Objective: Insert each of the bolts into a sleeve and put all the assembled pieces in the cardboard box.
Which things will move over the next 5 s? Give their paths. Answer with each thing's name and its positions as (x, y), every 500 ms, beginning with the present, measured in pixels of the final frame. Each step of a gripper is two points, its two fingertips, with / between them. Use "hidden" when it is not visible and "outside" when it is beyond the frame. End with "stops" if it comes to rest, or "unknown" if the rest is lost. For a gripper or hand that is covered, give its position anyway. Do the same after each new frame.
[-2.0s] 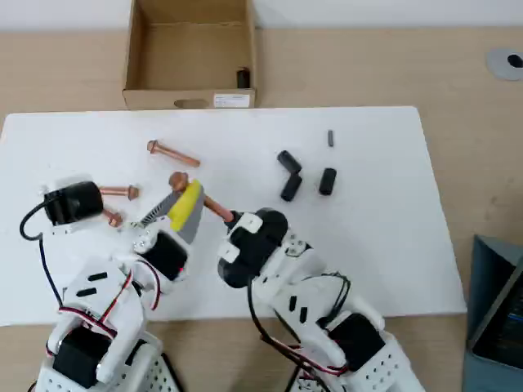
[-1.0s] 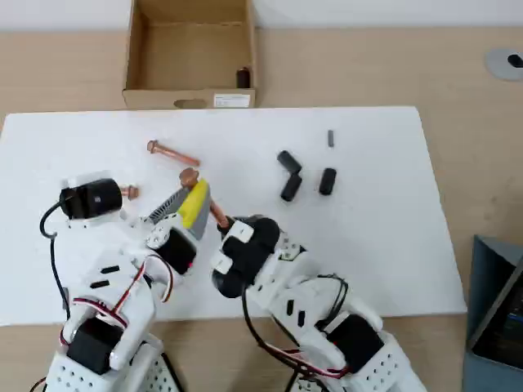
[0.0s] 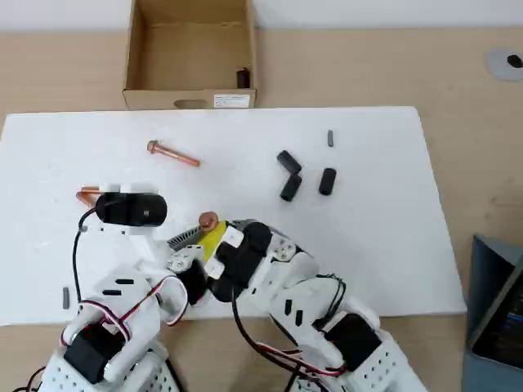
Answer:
copper bolt: (228, 234) (240, 232) (253, 229) (282, 217) hidden hidden hidden (212, 53) (205, 71) (189, 93) (185, 97)
black sleeve: hidden hidden hidden hidden hidden hidden hidden (221, 56) (212, 75) (194, 96) (189, 100)
left gripper: (211, 226)/(225, 221) (180, 217)/(191, 215) (150, 209)/(157, 208) (118, 223)/(124, 222) (102, 227)/(109, 226) stops
right gripper: (227, 243)/(237, 231) (238, 240)/(249, 229) (250, 237)/(262, 226) (277, 226)/(292, 217) (283, 154)/(297, 147) (242, 87)/(256, 80) (222, 69)/(233, 58) (218, 65)/(226, 51) (216, 69)/(226, 48) (218, 72)/(229, 47) (225, 80)/(238, 57)

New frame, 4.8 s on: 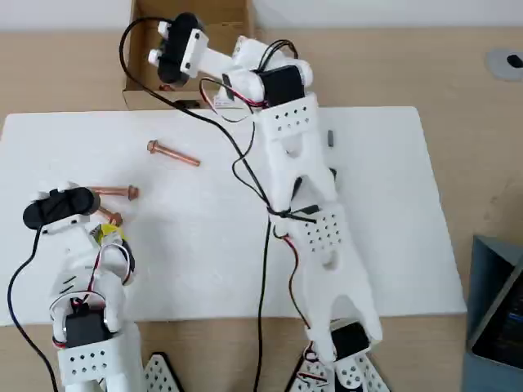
black sleeve: hidden hidden (289, 162) (289, 162) (289, 162) (289, 162) (289, 152) hidden hidden (350, 199) (380, 220)
left gripper: (100, 226)/(106, 225) (100, 226)/(106, 225) (100, 226)/(106, 225) (100, 226)/(106, 225) (100, 226)/(106, 225) (100, 226)/(106, 225) (101, 226)/(108, 225) (105, 225)/(111, 224) (106, 224)/(113, 223) (96, 210)/(104, 209) (87, 191)/(94, 192)
right gripper: (221, 78)/(231, 53) (232, 83)/(248, 62) (257, 127)/(278, 108) (279, 165)/(302, 150) (279, 167)/(300, 153) (282, 168)/(297, 156) (283, 158)/(295, 147) (290, 148)/(303, 138) (309, 166)/(324, 159) (343, 204)/(359, 200) (373, 223)/(389, 222)

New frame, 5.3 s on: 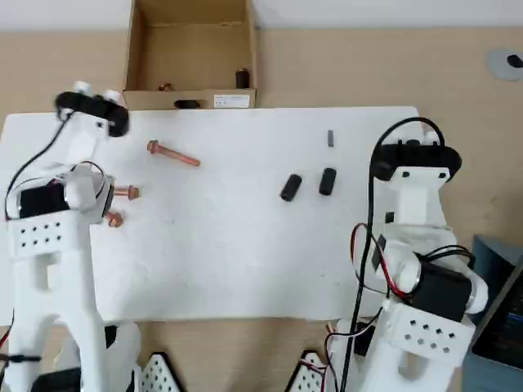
black sleeve: (390, 224) (390, 224) (390, 224) (390, 224) (390, 224) (390, 224) (390, 224) (390, 224) (394, 220) (403, 229) hidden
copper bolt: (110, 192) (110, 192) (110, 192) (110, 192) (110, 192) (110, 194) (109, 197) (109, 194) hidden (138, 157) (155, 191)
copper bolt: (100, 209) (100, 209) (100, 209) (100, 209) (100, 209) (100, 211) (101, 215) (90, 237) (90, 237) hidden hidden
left gripper: (87, 185)/(93, 188) (85, 178)/(92, 193) (91, 177)/(98, 196) (100, 176)/(106, 196) (108, 176)/(114, 195) (115, 178)/(121, 197) (122, 180)/(127, 202) (123, 185)/(127, 194) (110, 129)/(115, 138) (130, 125)/(140, 126) (150, 155)/(163, 151)
right gripper: (382, 225)/(399, 226) (382, 225)/(399, 226) (382, 225)/(399, 226) (382, 225)/(399, 226) (382, 225)/(399, 226) (382, 225)/(399, 226) (382, 225)/(399, 226) (382, 225)/(399, 226) (387, 223)/(403, 223) (395, 231)/(412, 232) (389, 237)/(406, 237)

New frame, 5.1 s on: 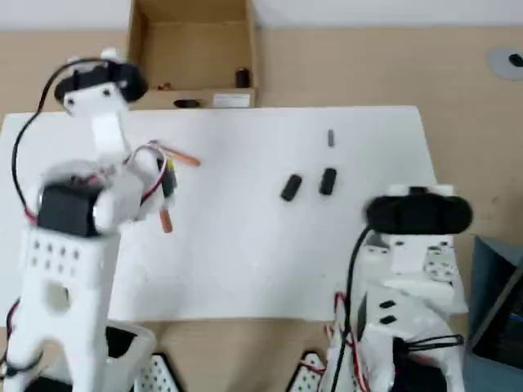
copper bolt: (161, 203) (159, 215) (167, 229) (187, 226) (202, 228) (214, 235) (225, 244) (236, 252) (242, 264) (254, 270) (260, 263)
left gripper: (154, 165)/(168, 161) (145, 198)/(157, 191) (149, 216)/(163, 208) (167, 213)/(183, 204) (183, 212)/(198, 204) (196, 219)/(211, 213) (207, 229)/(222, 224) (218, 240)/(233, 236) (225, 255)/(239, 253) (229, 258)/(247, 261) (184, 238)/(215, 243)
right gripper: (386, 238)/(403, 238) (334, 236)/(350, 229) (279, 249)/(293, 238) (248, 264)/(259, 251) (241, 266)/(251, 253) (241, 264)/(251, 251) (242, 264)/(252, 251) (243, 263)/(253, 250) (240, 268)/(250, 255) (245, 270)/(255, 257) (252, 266)/(263, 253)

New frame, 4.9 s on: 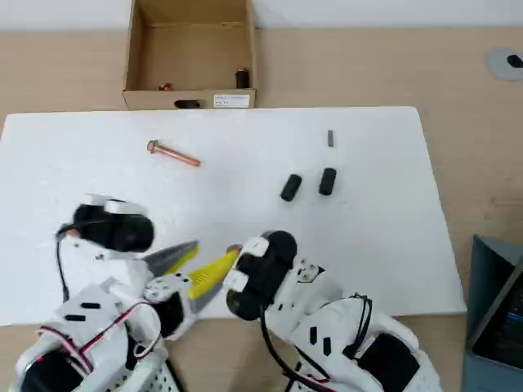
copper bolt: (254, 269) (268, 221) (260, 143) (248, 85) (231, 56) (222, 68) (210, 87) (185, 88) stops
left gripper: (199, 243)/(239, 251) (146, 227)/(157, 226) (123, 228)/(131, 227) (109, 229)/(116, 227) stops
right gripper: (245, 269)/(256, 256) (261, 227)/(275, 216) (253, 148)/(268, 140) (242, 90)/(257, 83) (226, 63)/(240, 56) (219, 71)/(234, 61) (215, 70)/(237, 57) (226, 65)/(249, 52) (243, 71)/(266, 58) (280, 106)/(305, 97) (312, 154)/(337, 151)

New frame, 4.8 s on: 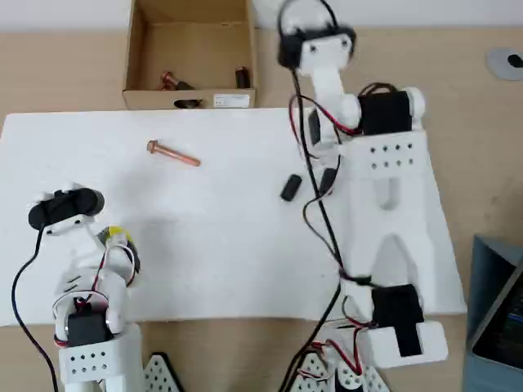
black sleeve: (328, 181) (328, 181) (328, 181) (326, 179) (323, 176) (320, 174) hidden hidden hidden (353, 217) (354, 225)
left gripper: (108, 229)/(114, 227) (108, 229)/(114, 227) (108, 229)/(114, 227) (108, 229)/(114, 227) (108, 229)/(114, 227) (108, 229)/(114, 227) (108, 229)/(114, 227) (108, 229)/(115, 228) (113, 211)/(121, 208) (112, 178)/(125, 171) (112, 160)/(129, 149)
right gripper: (312, 141)/(337, 136) (311, 172)/(336, 174) (304, 179)/(334, 183) (305, 178)/(332, 182) (308, 175)/(330, 179) (311, 172)/(328, 175) (316, 150)/(332, 152) (325, 152)/(341, 154) (338, 189)/(354, 192) (345, 217)/(362, 220) (346, 225)/(362, 229)

